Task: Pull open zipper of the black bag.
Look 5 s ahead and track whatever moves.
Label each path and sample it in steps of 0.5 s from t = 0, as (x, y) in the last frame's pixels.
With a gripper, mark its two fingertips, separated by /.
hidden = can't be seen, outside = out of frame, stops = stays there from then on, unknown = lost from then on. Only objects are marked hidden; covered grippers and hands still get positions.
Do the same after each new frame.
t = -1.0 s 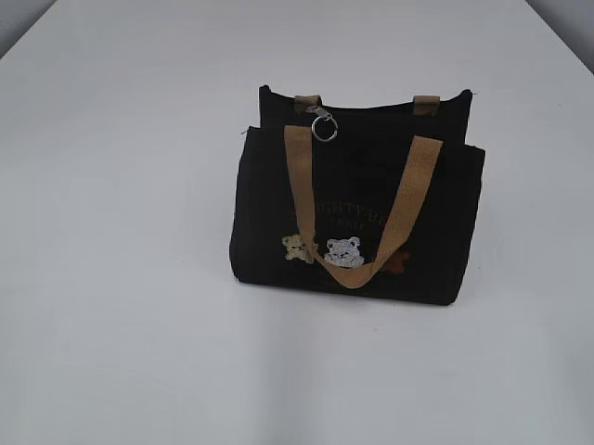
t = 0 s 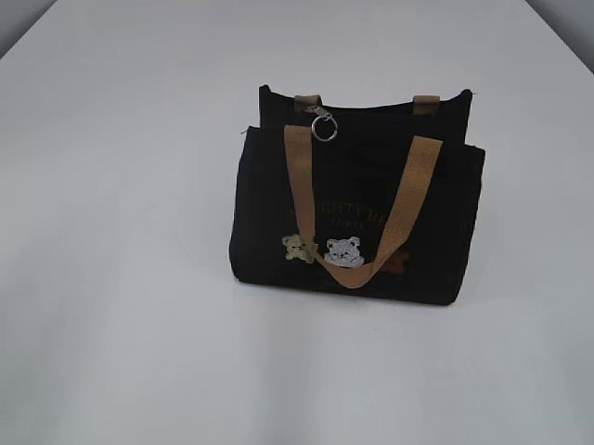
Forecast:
robot's left gripper: outside (178, 152)/(193, 169) (274, 163)/(286, 181) (288, 173)/(291, 177) (288, 173)/(291, 177) (288, 173)/(290, 177) (287, 173)/(290, 177) (287, 172)/(289, 176) (288, 173)/(290, 176) (229, 209)/(246, 216) (27, 221)/(53, 226)
robot's right gripper: outside outside outside (437, 92)/(459, 76) (306, 85)/(327, 85) (312, 112)/(333, 115) (314, 117)/(335, 121) (325, 114)/(325, 114) (489, 112)/(489, 112) (452, 152)/(477, 154) outside

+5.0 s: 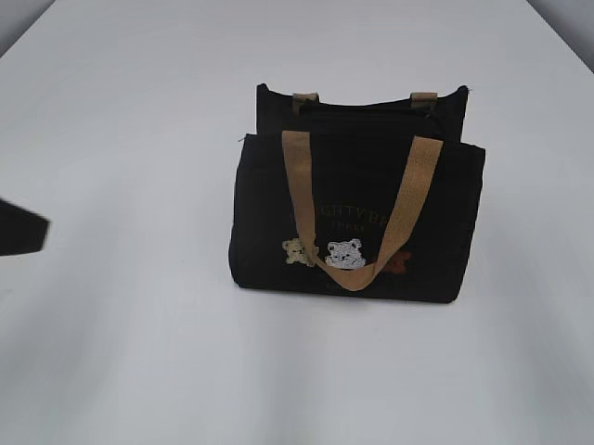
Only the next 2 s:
robot's left gripper: (27, 221)/(53, 226) outside stops

